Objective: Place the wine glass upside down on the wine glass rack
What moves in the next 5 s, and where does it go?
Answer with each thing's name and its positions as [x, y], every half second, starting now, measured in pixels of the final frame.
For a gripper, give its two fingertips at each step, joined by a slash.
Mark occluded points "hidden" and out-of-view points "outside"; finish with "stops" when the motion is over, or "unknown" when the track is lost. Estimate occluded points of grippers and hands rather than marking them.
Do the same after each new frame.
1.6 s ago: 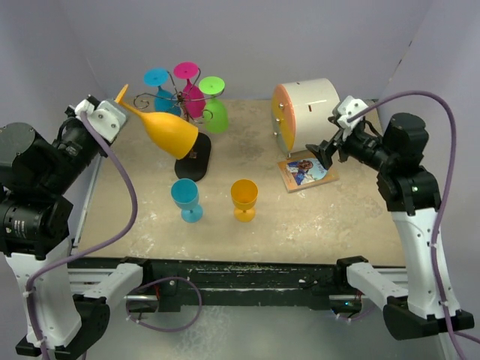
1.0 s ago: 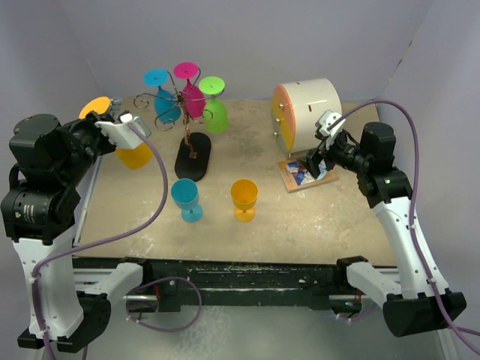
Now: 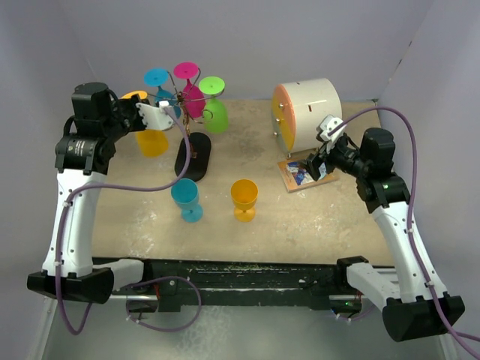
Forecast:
orange wine glass: [148, 132] [154, 127] [159, 121] [157, 116] [152, 121] [151, 127] [155, 133] [155, 130] [153, 126] stops
robot's left gripper: [135, 102]/[135, 102] [149, 98]/[149, 98] [148, 93]/[148, 93] [142, 89]/[142, 90] [138, 91]/[139, 92] [137, 100]/[138, 101] [145, 104]/[145, 105] [150, 106]/[153, 113] [140, 103]/[151, 128] [130, 123]/[154, 150] [139, 152]/[165, 173]
robot's right gripper: [298, 160]/[316, 138] [300, 159]/[318, 137] [302, 158]/[320, 136] [303, 157]/[321, 136] [303, 157]/[322, 135] [304, 157]/[323, 135] [304, 157]/[322, 135] [304, 157]/[323, 136] [305, 158]/[324, 136] [304, 158]/[322, 137] [276, 168]/[287, 145]

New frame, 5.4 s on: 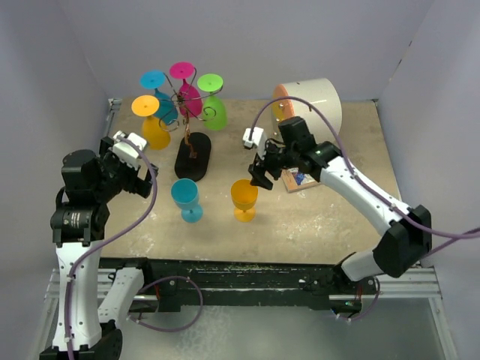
orange wine glass: [244, 199] [244, 199] [244, 199] [258, 188] [277, 154] [272, 127] [264, 116] [263, 119] [261, 123] [252, 128] [227, 133]
robot's left gripper: [129, 155]/[157, 172] [122, 153]/[152, 169] [127, 154]/[155, 170] [129, 155]/[157, 169] [150, 128]/[171, 143] [177, 116]/[194, 130] [204, 108]/[217, 117] [223, 114]/[228, 117] [228, 114]/[228, 114] [219, 115]/[219, 115] [192, 114]/[192, 114]
robot's right gripper: [250, 183]/[257, 163] [245, 190]/[249, 175] [246, 183]/[247, 178] [251, 183]/[251, 182] [295, 143]/[296, 143] [292, 106]/[292, 105] [284, 98]/[284, 97] [283, 101]/[283, 101] [282, 102]/[283, 102] [278, 123]/[287, 104] [287, 140]/[302, 112]

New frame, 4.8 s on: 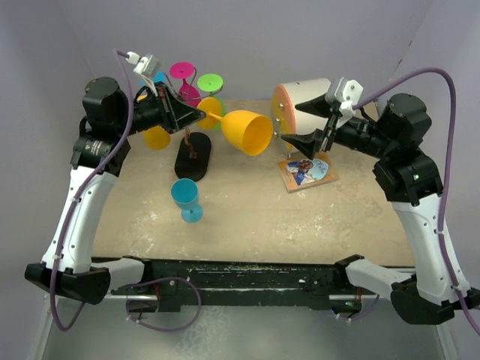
orange wine glass: [239, 129] [210, 138] [197, 149] [194, 143] [192, 137] [192, 136] [186, 138] [182, 142] [179, 146] [181, 151] [188, 152]
robot's left gripper: [205, 112]/[205, 112] [173, 113]/[173, 113] [168, 118]/[168, 118] [178, 117]/[178, 117] [173, 109]/[173, 109] [174, 108]/[174, 108] [169, 110]/[169, 110] [167, 115]/[167, 115] [164, 118]/[164, 118] [168, 124]/[168, 124] [176, 125]/[177, 126]
robot's right gripper: [282, 134]/[295, 106] [291, 145]/[309, 120] [293, 171]/[309, 150] [294, 169]/[310, 149] [294, 169]/[310, 148] [294, 169]/[311, 148] [294, 169]/[310, 148] [295, 169]/[312, 148] [297, 168]/[314, 147] stops

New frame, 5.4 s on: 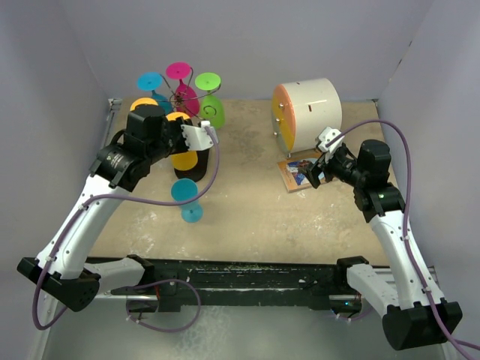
blue wine glass: [187, 199] [187, 199] [187, 199] [187, 199] [187, 199] [187, 199] [193, 198] [210, 186] [217, 152] [210, 118] [207, 104]
robot's left gripper: [181, 127]/[182, 132] [182, 124]/[189, 145] [176, 132]/[188, 163] [184, 176]/[187, 208] [189, 196]/[188, 218] [188, 199]/[188, 214] [189, 207]/[189, 207] [206, 202]/[206, 202] [212, 157]/[212, 157] [206, 117]/[206, 117] [202, 115]/[202, 115]
robot's right gripper: [299, 167]/[316, 147] [300, 167]/[317, 146] [301, 167]/[318, 146] [301, 167]/[319, 146] [302, 167]/[320, 146] [303, 167]/[321, 146] [303, 167]/[321, 146] [304, 166]/[323, 146] [306, 158]/[325, 137] [298, 121]/[315, 103] [263, 99]/[277, 89]

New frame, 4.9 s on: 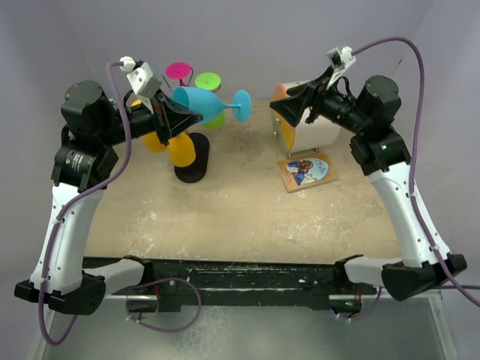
blue wine glass: [207, 104] [206, 104] [204, 102] [203, 104] [203, 107] [207, 112] [230, 108] [234, 112] [234, 118] [233, 125] [222, 122]
robot's left gripper: [202, 115]/[202, 115] [202, 115]/[202, 115] [200, 113]/[200, 113] [201, 117]/[201, 117] [202, 119]/[202, 119] [203, 122]/[206, 126] [197, 127]/[208, 152] [171, 124]/[192, 154] [121, 115]/[157, 132] [106, 111]/[144, 124] [108, 111]/[147, 125]
robot's right gripper: [271, 102]/[286, 90] [246, 103]/[255, 98] [241, 106]/[244, 105] [239, 108]/[241, 107] [239, 107]/[241, 106] [242, 106]/[242, 106] [266, 96]/[266, 95] [281, 92]/[282, 92] [271, 102]/[271, 102] [243, 100]/[243, 100] [222, 102]/[222, 102]

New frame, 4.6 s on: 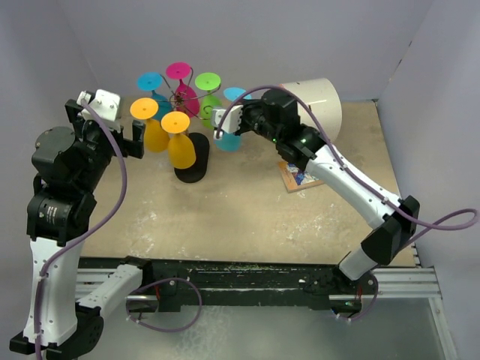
blue wine glass: [229, 124] [219, 122] [212, 121] [207, 123] [206, 125] [202, 129] [202, 135] [206, 137] [209, 139] stops
robot's right gripper: [236, 100]/[236, 100] [219, 102]/[219, 102] [213, 96]/[213, 95] [207, 101]/[207, 101] [204, 102]/[204, 101] [197, 109]/[197, 109] [195, 113]/[195, 113] [199, 113]/[199, 113] [203, 118]/[203, 118] [206, 119]/[206, 119] [207, 118]/[207, 118]

